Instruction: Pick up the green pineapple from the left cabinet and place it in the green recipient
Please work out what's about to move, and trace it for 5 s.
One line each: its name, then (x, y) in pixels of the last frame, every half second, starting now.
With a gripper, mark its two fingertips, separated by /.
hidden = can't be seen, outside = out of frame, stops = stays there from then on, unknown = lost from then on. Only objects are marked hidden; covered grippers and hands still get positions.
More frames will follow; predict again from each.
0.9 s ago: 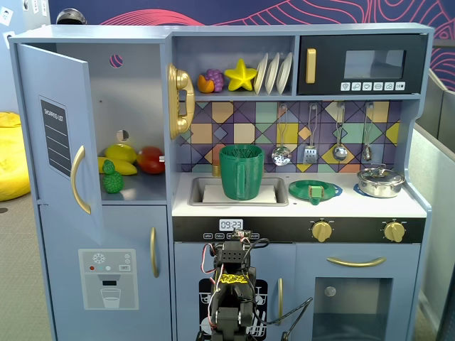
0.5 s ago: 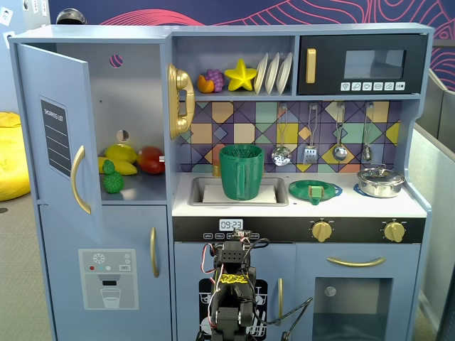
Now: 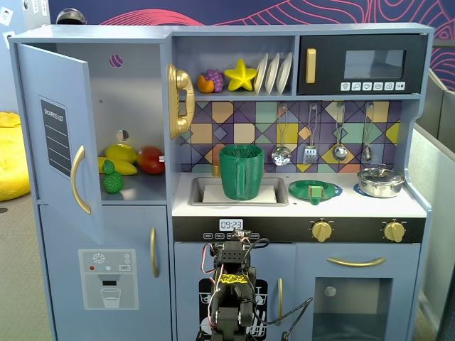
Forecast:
green toy pineapple: (112, 178) (112, 178) (112, 178) (112, 178) (112, 178) (112, 178) (113, 178) (116, 179) (119, 179) (130, 174) (155, 160)
gripper: (244, 299)/(244, 299) (239, 299)/(238, 299) (174, 230)/(169, 232) (147, 188)/(133, 194) (143, 179)/(127, 185) (135, 172)/(118, 178) (128, 164)/(110, 170) (122, 164)/(104, 170) (124, 161)/(109, 165) (120, 157)/(112, 160) (137, 142)/(129, 146)

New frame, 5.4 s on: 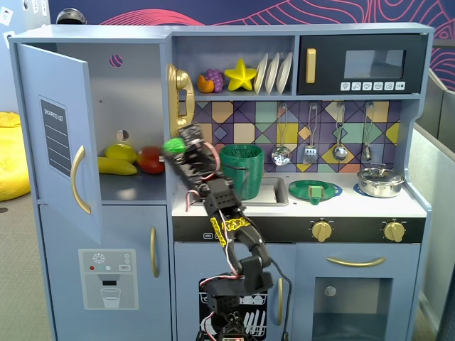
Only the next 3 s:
gripper: (176, 128)/(168, 131) (233, 115)/(225, 116) (249, 108)/(241, 109) (257, 120)/(250, 120) (259, 124)/(242, 122) (240, 112)/(223, 113) (244, 221)/(233, 220)

